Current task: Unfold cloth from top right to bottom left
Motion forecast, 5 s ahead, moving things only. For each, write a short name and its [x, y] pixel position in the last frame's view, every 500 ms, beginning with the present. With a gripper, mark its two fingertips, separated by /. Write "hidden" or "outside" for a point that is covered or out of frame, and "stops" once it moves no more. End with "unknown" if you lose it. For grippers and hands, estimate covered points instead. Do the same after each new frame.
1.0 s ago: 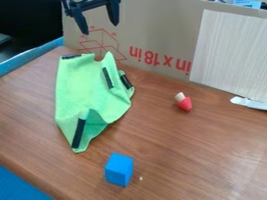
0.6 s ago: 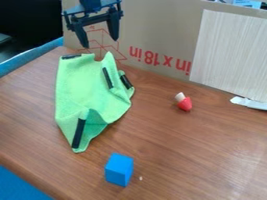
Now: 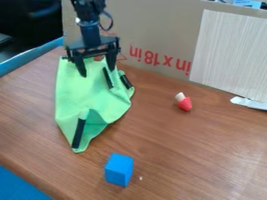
green cloth with black tape strips: [89, 97] [89, 97] [89, 97] [89, 97] [89, 96] [86, 96] [77, 93] [61, 94] [50, 96] [48, 96] [48, 96]
yellow toy cheese wedge: hidden hidden hidden hidden hidden [109, 83] [109, 83] [107, 83] [104, 83] [101, 83] [101, 83]
black robot gripper: [85, 77]/[112, 71] [90, 85]/[116, 82] [98, 85]/[114, 83] [106, 86]/[113, 84] [107, 81]/[112, 80] [66, 76]/[70, 75] [21, 81]/[25, 80] outside outside outside outside

